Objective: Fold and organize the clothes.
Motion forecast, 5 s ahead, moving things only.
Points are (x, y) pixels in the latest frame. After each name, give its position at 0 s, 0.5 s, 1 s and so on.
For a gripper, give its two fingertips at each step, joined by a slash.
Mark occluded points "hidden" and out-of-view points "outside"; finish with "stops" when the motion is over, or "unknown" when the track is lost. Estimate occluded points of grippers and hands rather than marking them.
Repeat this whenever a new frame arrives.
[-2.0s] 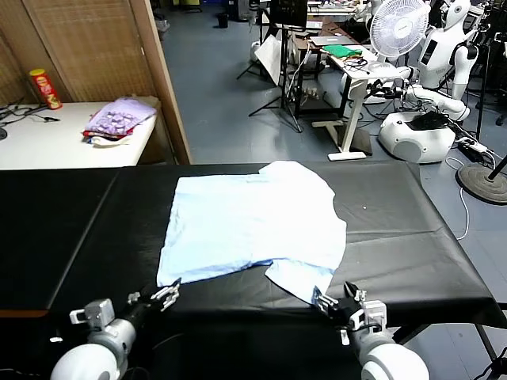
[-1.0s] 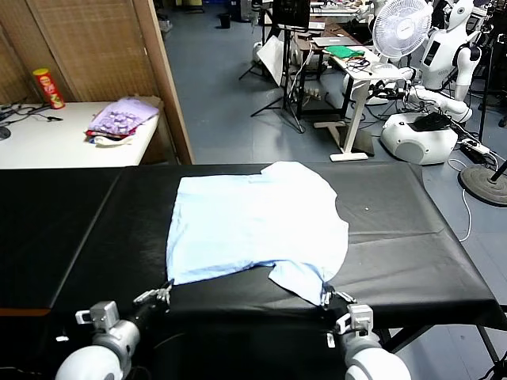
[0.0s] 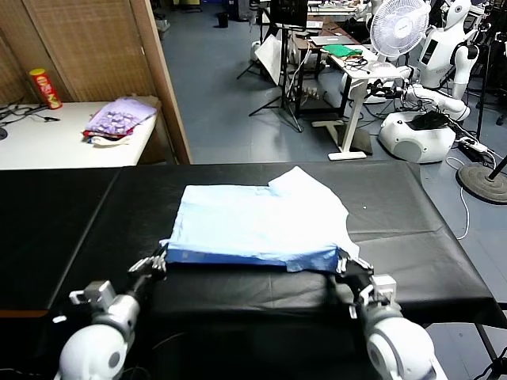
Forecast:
light blue T-shirt: (262, 228) (263, 221) (264, 221) (265, 221) (264, 223) (263, 234) (255, 249) stops
robot's left gripper: (169, 238)/(172, 238) (176, 228)/(179, 228) (164, 241)/(191, 241) (170, 254)/(190, 252) (180, 255)/(182, 255) (170, 273)/(173, 273) (147, 292)/(166, 290) (135, 257)/(166, 255) (156, 221)/(182, 218) (168, 212)/(192, 208) (176, 214)/(185, 213)
robot's right gripper: (336, 230)/(333, 231) (337, 230)/(328, 232) (362, 247)/(333, 250) (355, 253)/(342, 254) (349, 260)/(347, 260) (351, 282)/(348, 282) (362, 276)/(334, 281) (353, 209)/(325, 213) (326, 185)/(302, 189) (310, 187)/(288, 191) (302, 191)/(287, 194)

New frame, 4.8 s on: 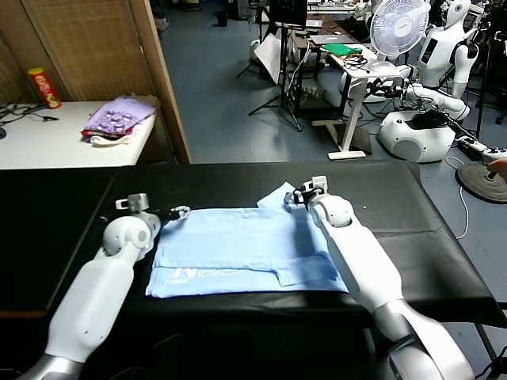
light blue T-shirt: (254, 249) (254, 249) (255, 249) (255, 249) (252, 247) (249, 244) (249, 246) (249, 254) (250, 259) stops
robot's left gripper: (171, 213)/(191, 209) (179, 216)/(181, 216) (175, 206)/(177, 205) (168, 215)/(189, 212) (177, 214)/(179, 214) (171, 201)/(173, 201) (166, 213)/(168, 213) (167, 224)/(170, 224) (165, 232)/(167, 232) (157, 247)/(168, 248) (148, 245)/(177, 244)
robot's right gripper: (305, 190)/(287, 193) (300, 192)/(286, 195) (294, 192)/(292, 192) (295, 192)/(293, 192) (295, 191)/(293, 191) (303, 182)/(302, 182) (318, 200)/(316, 201) (324, 214)/(322, 215) (323, 245)/(321, 246) (328, 245)/(313, 250) (347, 220)/(320, 227)

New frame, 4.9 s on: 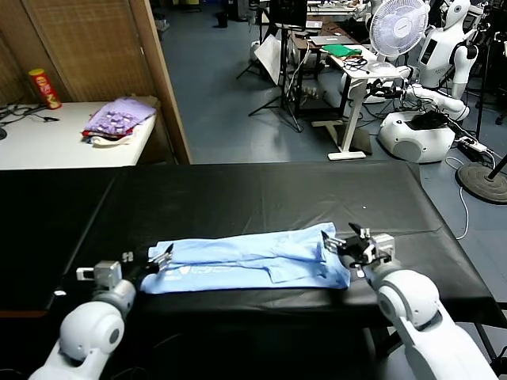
light blue T-shirt: (250, 262) (250, 262) (250, 255) (250, 253) (250, 253) (250, 253) (210, 250) (209, 248) (222, 247) stops
robot's left gripper: (145, 246)/(175, 246) (157, 246)/(183, 244) (162, 237)/(165, 237) (157, 225)/(170, 224) (145, 246)/(172, 240) (163, 251)/(167, 250) (106, 232)/(110, 233) (175, 228)/(178, 228) (234, 226)/(237, 225) (235, 224)/(252, 223) (197, 226)/(225, 224)
robot's right gripper: (348, 220)/(321, 227) (336, 224)/(320, 227) (328, 221)/(325, 222) (340, 223)/(319, 227) (341, 219)/(314, 224) (345, 213)/(316, 218) (346, 214)/(317, 219) (358, 220)/(328, 225) (364, 225)/(334, 229) (355, 225)/(325, 230) (326, 227)/(298, 235)

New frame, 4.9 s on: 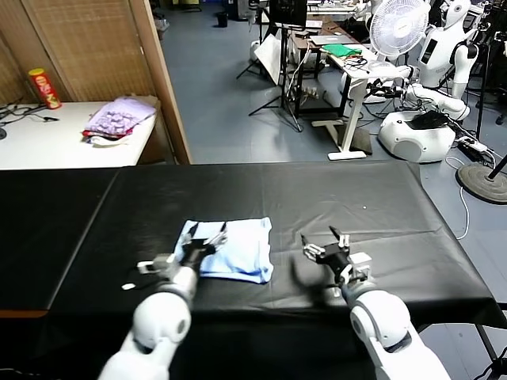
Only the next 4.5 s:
light blue T-shirt: (224, 249) (224, 249) (222, 249) (200, 246) (135, 234) (135, 232) (190, 243) (206, 245) (211, 241) (212, 241)
robot's left gripper: (211, 221)/(239, 219) (169, 239)/(193, 231) (177, 247)/(191, 240) (172, 240)/(174, 239) (98, 216)/(101, 217) (129, 200)/(132, 201) (224, 220)/(238, 223) (208, 213)/(241, 221) (180, 222)/(214, 228) (169, 236)/(201, 239)
robot's right gripper: (330, 226)/(302, 233) (328, 229)/(300, 236) (329, 229)/(301, 236) (335, 227)/(307, 233) (337, 225)/(308, 231) (340, 230)/(311, 236) (328, 234)/(300, 240) (281, 239)/(256, 243) (253, 231)/(250, 231) (283, 221)/(262, 230)

